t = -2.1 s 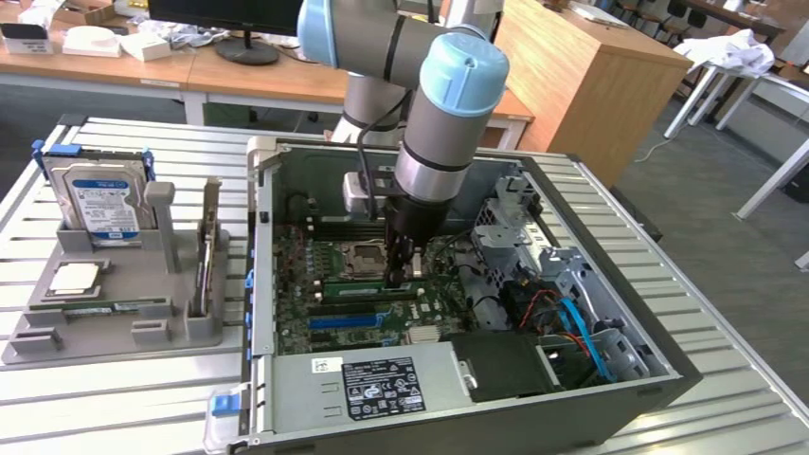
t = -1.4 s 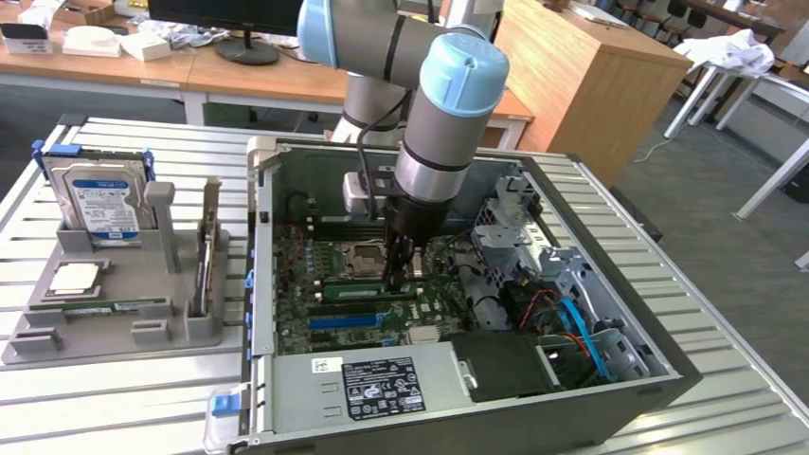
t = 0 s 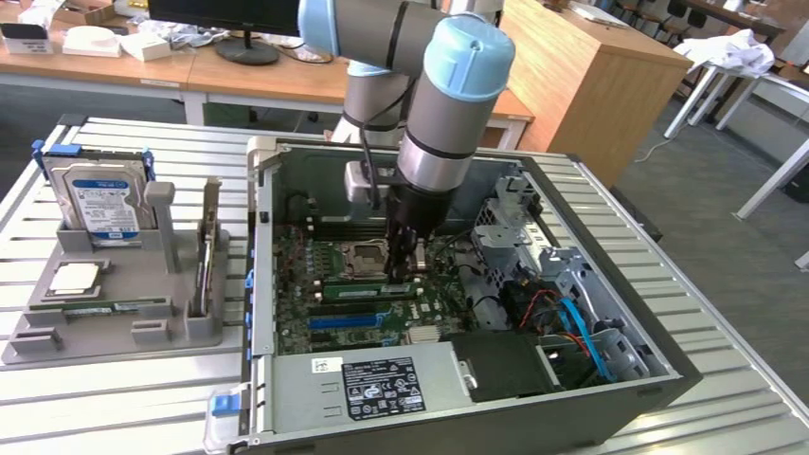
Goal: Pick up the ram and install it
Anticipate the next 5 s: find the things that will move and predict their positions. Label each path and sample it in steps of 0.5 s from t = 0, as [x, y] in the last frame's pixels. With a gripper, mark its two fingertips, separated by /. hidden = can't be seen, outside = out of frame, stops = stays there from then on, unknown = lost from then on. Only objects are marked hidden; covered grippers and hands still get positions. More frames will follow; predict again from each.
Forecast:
gripper: [391, 276]/[393, 285] [394, 267]/[396, 276] [396, 258]/[399, 267] [399, 247]/[402, 256] [403, 237]/[405, 245] [406, 226]/[408, 235] [408, 218]/[411, 227] [410, 212]/[413, 220] stops

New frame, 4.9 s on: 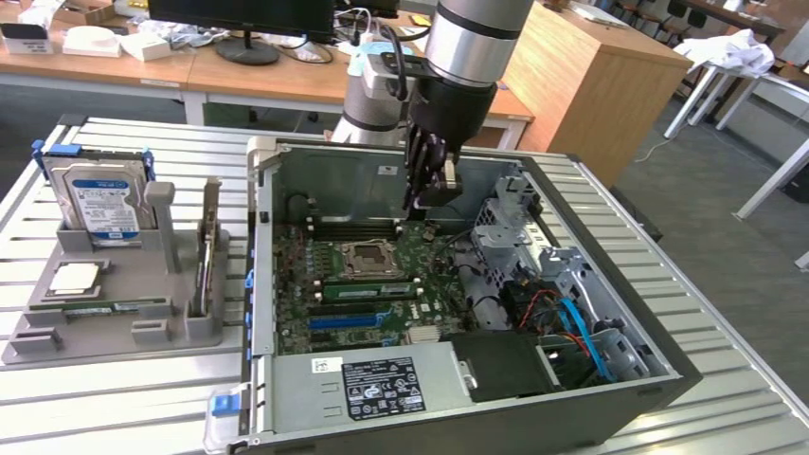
gripper: [410, 210]/[413, 219] [411, 213]/[412, 217] [412, 215]/[412, 215] [412, 215]/[412, 215] [412, 215]/[412, 215] [414, 215]/[414, 215] [420, 215]/[420, 215] [428, 215]/[428, 215] [435, 215]/[435, 215] stops

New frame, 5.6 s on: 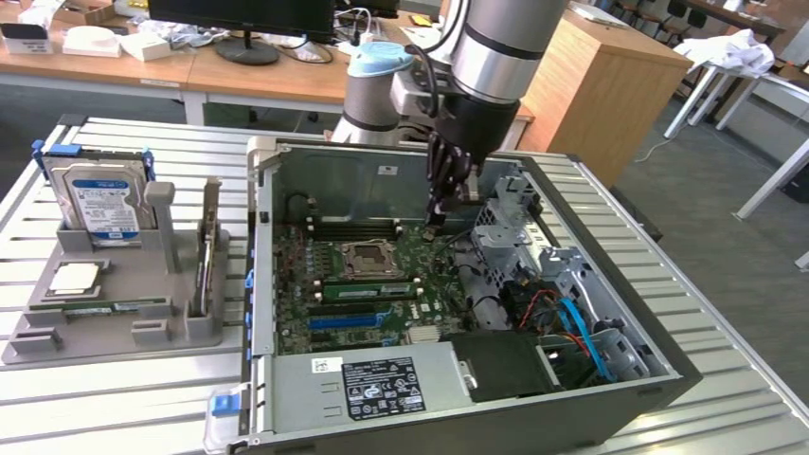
gripper: [433, 223]/[433, 223] [431, 227]/[431, 227] [430, 232]/[430, 232] [428, 235]/[428, 235] [427, 238]/[427, 238] [426, 241]/[426, 241] [425, 244]/[425, 244] [424, 247]/[424, 247] [423, 250]/[423, 250] stops

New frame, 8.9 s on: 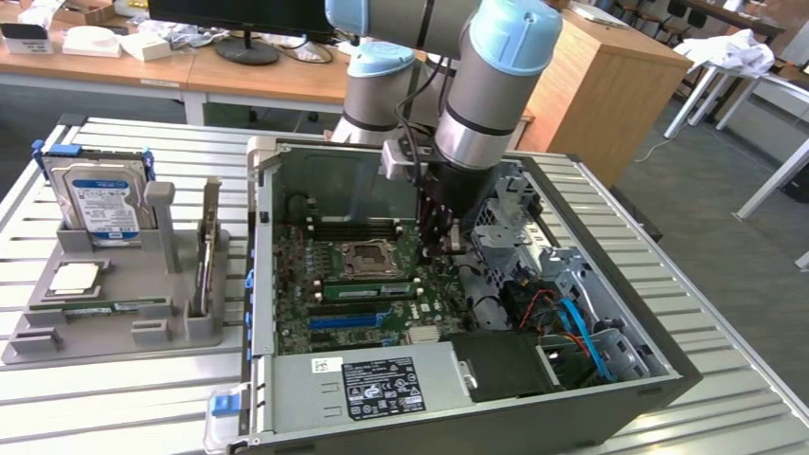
gripper: [421, 263]/[421, 263] [421, 263]/[421, 263] [420, 267]/[420, 267] [419, 270]/[419, 271] [418, 273]/[418, 273] stops

